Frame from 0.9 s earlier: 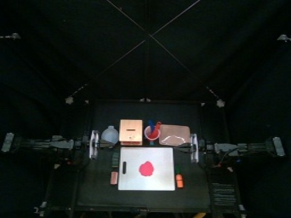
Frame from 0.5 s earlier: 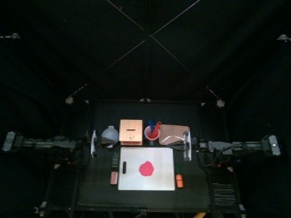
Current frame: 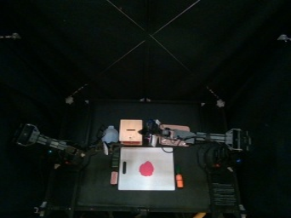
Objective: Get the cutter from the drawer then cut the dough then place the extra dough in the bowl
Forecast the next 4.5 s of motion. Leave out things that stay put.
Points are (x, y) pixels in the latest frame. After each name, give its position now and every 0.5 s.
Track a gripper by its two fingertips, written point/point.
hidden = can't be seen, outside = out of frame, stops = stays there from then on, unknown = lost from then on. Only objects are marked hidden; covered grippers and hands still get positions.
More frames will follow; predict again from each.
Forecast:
wooden drawer with red front: (131, 136) (131, 136) (131, 136) (131, 136) (131, 136) (131, 136) (131, 136) (131, 140) (130, 144) (130, 146)
left gripper: (121, 147)/(120, 144) (126, 147)/(125, 146) (130, 149)/(128, 146) (133, 150)/(130, 147) (134, 146)/(131, 143) (133, 145)/(131, 143) (133, 146)/(132, 144) (133, 149)/(132, 148) (133, 154)/(132, 152) (133, 156)/(132, 154)
right gripper: (138, 132)/(138, 131) (131, 134)/(131, 132) stops

